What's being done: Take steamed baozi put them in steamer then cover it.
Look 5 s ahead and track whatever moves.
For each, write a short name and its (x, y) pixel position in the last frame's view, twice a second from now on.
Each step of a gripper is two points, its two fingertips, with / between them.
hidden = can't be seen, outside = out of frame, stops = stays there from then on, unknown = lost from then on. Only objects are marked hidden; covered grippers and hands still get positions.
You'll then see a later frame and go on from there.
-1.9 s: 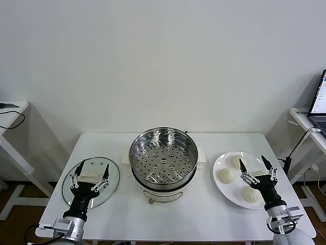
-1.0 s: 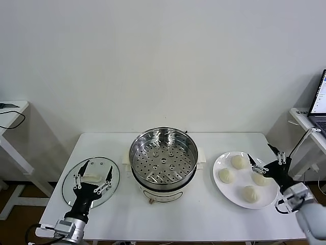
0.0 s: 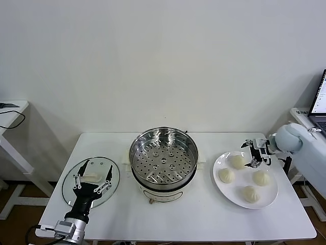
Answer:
white baozi: (238, 162) (238, 162) (237, 162) (236, 161) (240, 158) (243, 154) (229, 131) (192, 131) (172, 139) (164, 143) (162, 145)
robot's right gripper: (244, 149)/(248, 166) (241, 150)/(245, 167) (240, 153)/(244, 170) (240, 155)/(244, 170) (239, 156)/(243, 169) (243, 145)/(249, 158) (219, 124)/(232, 135) (182, 131)/(198, 136) (166, 139)/(181, 141) (161, 142)/(175, 144) (159, 140)/(177, 144)

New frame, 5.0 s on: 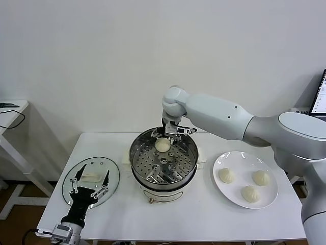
white baozi: (227, 176) (227, 176) (227, 176) (227, 176) (227, 176) (227, 176) (228, 174) (230, 173) (232, 168) (220, 157) (188, 152)
robot's left gripper: (84, 166)/(108, 172) (86, 166)/(110, 172) (89, 166)/(113, 173) (89, 167)/(113, 173) (90, 167)/(113, 174) (90, 168)/(113, 174) (90, 168)/(114, 174) (90, 168)/(114, 174) (93, 169)/(116, 176) (92, 167)/(116, 175) (89, 165)/(113, 172)
robot's right gripper: (159, 140)/(177, 144) (192, 126)/(209, 137) (225, 144)/(236, 160) (232, 159)/(239, 176) (231, 166)/(237, 183) (228, 167)/(233, 184) (227, 169)/(231, 183) (230, 169)/(234, 183) (235, 161)/(239, 176) (217, 148)/(221, 165) (187, 144)/(191, 162)

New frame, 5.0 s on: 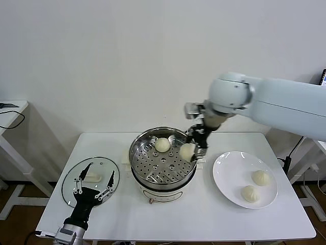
white baozi: (188, 152) (161, 152) (149, 158) (144, 160) stops
robot's left gripper: (89, 165)/(113, 172) (87, 164)/(111, 171) (87, 164)/(111, 171) (87, 166)/(111, 172) (91, 166)/(115, 174) (92, 168)/(116, 175) (92, 168)/(116, 175) (94, 170)/(118, 177) stops
robot's right gripper: (187, 144)/(191, 162) (161, 145)/(165, 161) (147, 149)/(150, 164) (150, 145)/(153, 163) (198, 137)/(203, 155) (239, 158)/(247, 177) (251, 178)/(261, 197) (252, 182)/(262, 201) (251, 184)/(260, 203) (251, 187)/(259, 204) (252, 186)/(258, 201)

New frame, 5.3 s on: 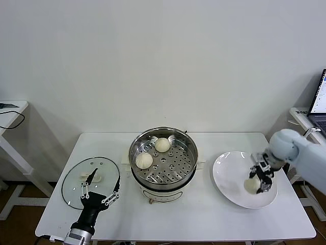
white baozi: (253, 185) (233, 155) (207, 129) (182, 144) (170, 161) (166, 172) (165, 175) stops
robot's right gripper: (252, 176)/(259, 191) (236, 138)/(245, 152) (200, 124)/(216, 135) (174, 143)/(192, 147) (163, 163)/(182, 163) (160, 173)/(178, 172) (158, 175)/(179, 173) (181, 146)/(203, 152) (234, 145)/(248, 161) (256, 157)/(265, 175) (262, 165)/(269, 182)

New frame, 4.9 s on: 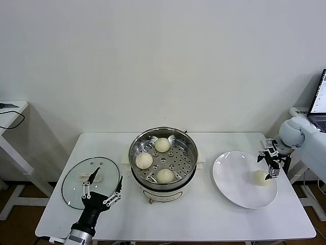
white baozi: (261, 178) (261, 178) (261, 178) (261, 177) (257, 171) (246, 154) (227, 149) (202, 150) (182, 152) (180, 156) (180, 159)
robot's left gripper: (98, 169)/(122, 178) (98, 169)/(122, 178) (97, 170)/(121, 178) (98, 170)/(122, 178) (99, 169)/(123, 177) (99, 167)/(123, 177) (98, 164)/(123, 173) (96, 162)/(121, 171) (94, 162)/(118, 171) stops
robot's right gripper: (261, 163)/(268, 181) (263, 168)/(269, 185) (262, 171)/(268, 188) (262, 174)/(267, 187) (265, 168)/(270, 181) (253, 147)/(258, 162) (221, 138)/(226, 155) (195, 142)/(201, 159) (184, 145)/(189, 160) (182, 149)/(186, 163) (181, 146)/(185, 164)

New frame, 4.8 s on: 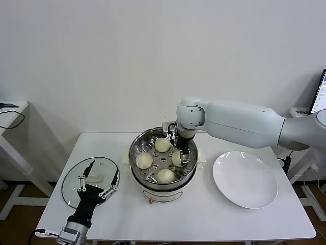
robot's left gripper: (93, 162)/(117, 170) (93, 163)/(118, 171) (89, 162)/(114, 169) (87, 161)/(112, 166) (88, 160)/(112, 165) (86, 164)/(110, 170) (84, 175)/(99, 186) (81, 180)/(88, 192) (83, 174)/(88, 185) (85, 167)/(90, 179) (87, 163)/(91, 173)
robot's right gripper: (181, 148)/(185, 165) (184, 137)/(187, 155) (193, 119)/(192, 138) (210, 102)/(197, 117) (229, 118)/(209, 126) (243, 143)/(222, 145) (246, 152)/(225, 152) (246, 155)/(225, 154) (246, 155)/(226, 154) stops

